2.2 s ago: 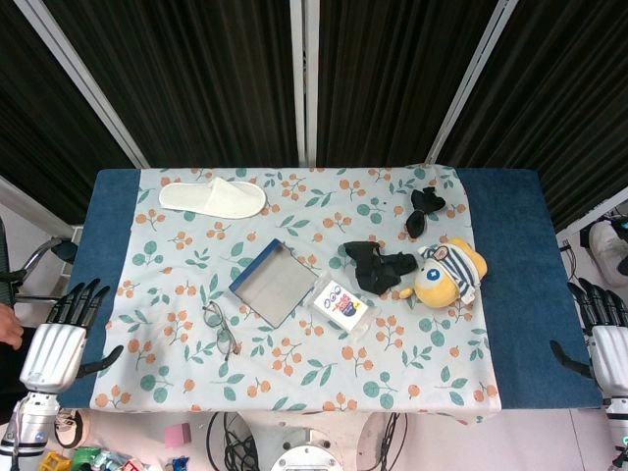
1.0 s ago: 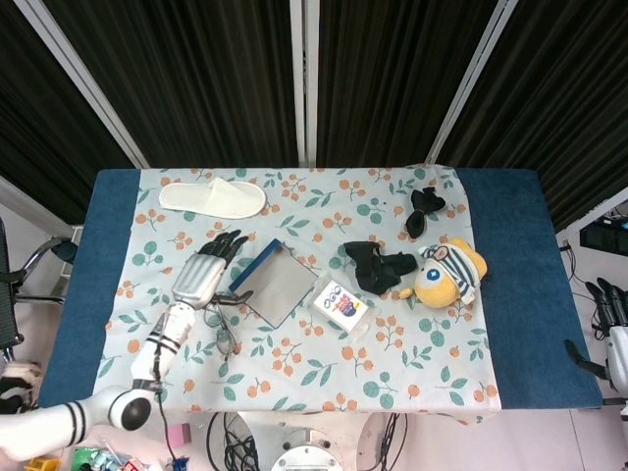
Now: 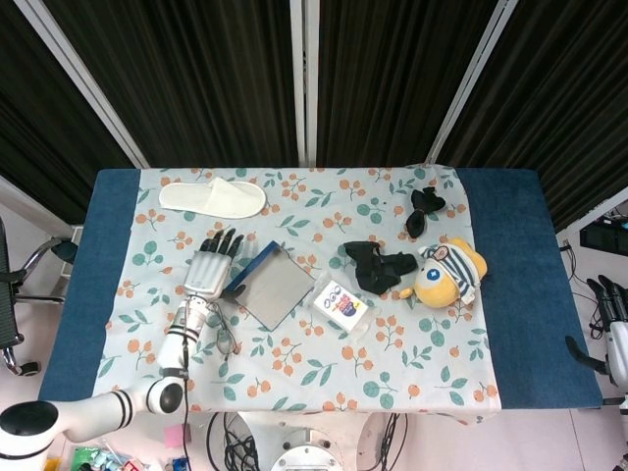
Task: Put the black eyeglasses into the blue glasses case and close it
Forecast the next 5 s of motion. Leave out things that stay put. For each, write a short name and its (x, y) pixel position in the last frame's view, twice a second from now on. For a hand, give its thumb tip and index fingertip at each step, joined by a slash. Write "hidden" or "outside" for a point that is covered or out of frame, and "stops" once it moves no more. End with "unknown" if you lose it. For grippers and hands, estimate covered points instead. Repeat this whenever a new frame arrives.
black eyeglasses: (221, 330) (210, 319) (205, 312) stops
blue glasses case: (269, 285) (237, 281) (239, 275) (241, 274) (234, 270) stops
left robot hand: (244, 287)/(241, 235) (210, 261)/(218, 209) (216, 252)/(226, 200) (218, 251)/(229, 198) (209, 250)/(220, 196) (217, 262)/(226, 208) (201, 293)/(216, 253) (194, 317)/(211, 289) (199, 317)/(212, 296) (201, 313)/(209, 299) (202, 310)/(208, 299)
right robot hand: (568, 338)/(588, 280) (564, 336)/(583, 278) (562, 335)/(580, 277) (562, 335)/(580, 277) (560, 335)/(579, 277) (564, 335)/(582, 277) (568, 333)/(587, 276) (574, 335)/(594, 278) stops

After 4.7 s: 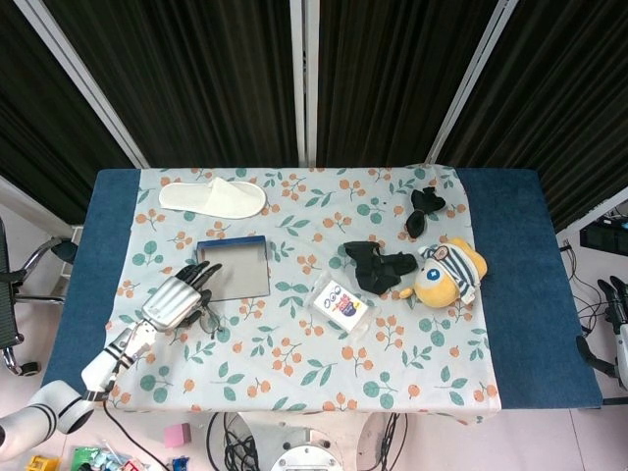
black eyeglasses: (203, 311) (206, 310) (212, 302) (225, 287) (236, 272) (240, 259) stops
left robot hand: (200, 312)/(207, 300) (203, 308)/(208, 298) (208, 299)/(212, 289) (218, 286)/(222, 275) (229, 276)/(230, 264) (234, 263)/(235, 252) (237, 261)/(238, 248) (235, 263)/(238, 245) (245, 275)/(255, 232) (237, 310)/(245, 272) (237, 305)/(245, 270)
right robot hand: (579, 338)/(600, 281) (577, 337)/(596, 281) (577, 337)/(596, 281) (580, 338)/(600, 282) (585, 338)/(606, 281) (590, 337)/(613, 280) stops

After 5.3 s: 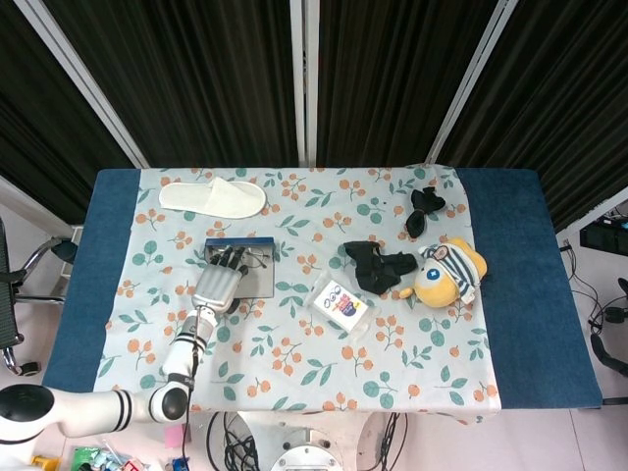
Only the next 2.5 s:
black eyeglasses: (240, 258) (241, 250) (241, 253) (231, 280) hidden hidden
blue glasses case: (239, 268) (240, 256) (240, 253) (231, 279) (212, 301) (213, 297)
left robot hand: (237, 301)/(245, 269) (233, 285)/(238, 262) (231, 276)/(235, 255) (216, 296)/(217, 280) (194, 310)/(199, 289) (203, 303)/(215, 269)
right robot hand: (594, 335)/(619, 280) (590, 339)/(615, 281) (593, 339)/(617, 281) (590, 338)/(615, 281) (581, 338)/(602, 281) (584, 339)/(606, 281)

